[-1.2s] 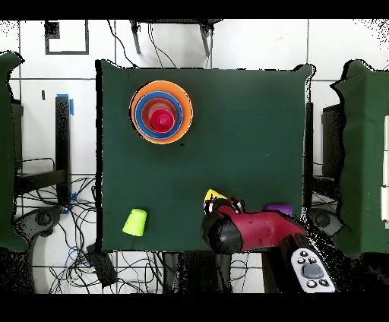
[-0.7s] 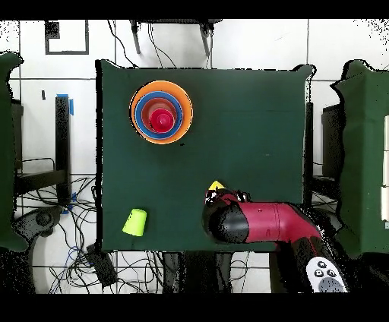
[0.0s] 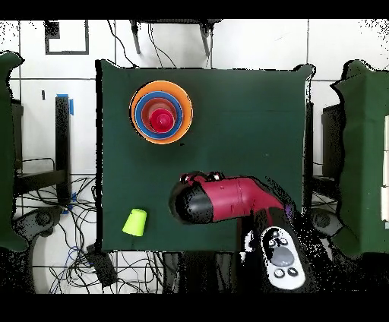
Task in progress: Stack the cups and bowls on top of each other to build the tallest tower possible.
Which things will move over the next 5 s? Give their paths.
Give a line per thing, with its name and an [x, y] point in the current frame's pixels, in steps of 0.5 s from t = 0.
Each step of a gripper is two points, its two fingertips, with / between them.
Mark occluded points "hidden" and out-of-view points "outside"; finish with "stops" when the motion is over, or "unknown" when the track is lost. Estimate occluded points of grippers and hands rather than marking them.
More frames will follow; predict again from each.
gripper: [200, 178]/[213, 178] [192, 154]/[205, 153] [212, 150]/[225, 150] [237, 153]/[250, 155] [235, 147]/[247, 150] [233, 137]/[244, 141] [231, 119]/[241, 122] [225, 102]/[235, 105] [221, 103]/[230, 105] [223, 106]/[232, 109] [221, 117]/[231, 120]

